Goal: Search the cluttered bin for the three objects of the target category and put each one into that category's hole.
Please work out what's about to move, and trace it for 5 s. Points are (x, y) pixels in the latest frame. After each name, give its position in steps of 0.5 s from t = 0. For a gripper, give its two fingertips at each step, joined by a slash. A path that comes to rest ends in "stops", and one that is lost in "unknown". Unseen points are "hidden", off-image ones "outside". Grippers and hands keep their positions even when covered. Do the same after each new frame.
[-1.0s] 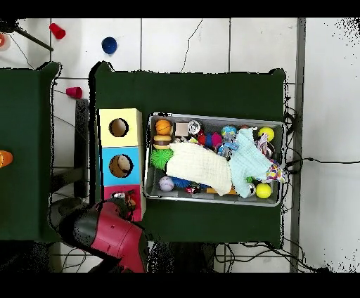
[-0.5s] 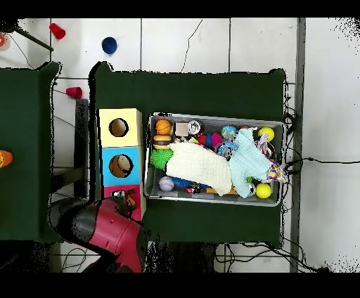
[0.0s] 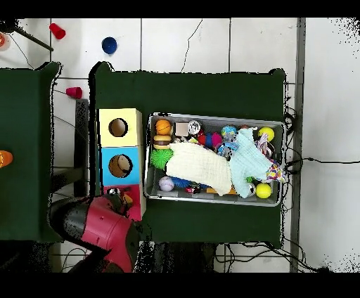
robot gripper: (126, 191)/(123, 205) (121, 188)/(120, 202) (121, 188)/(119, 202) (122, 188)/(121, 202) (124, 188)/(122, 203) (123, 188)/(122, 203) (123, 188)/(121, 203) (119, 195)/(127, 206) (115, 200)/(130, 206) (121, 196)/(132, 204) (124, 192)/(128, 204)

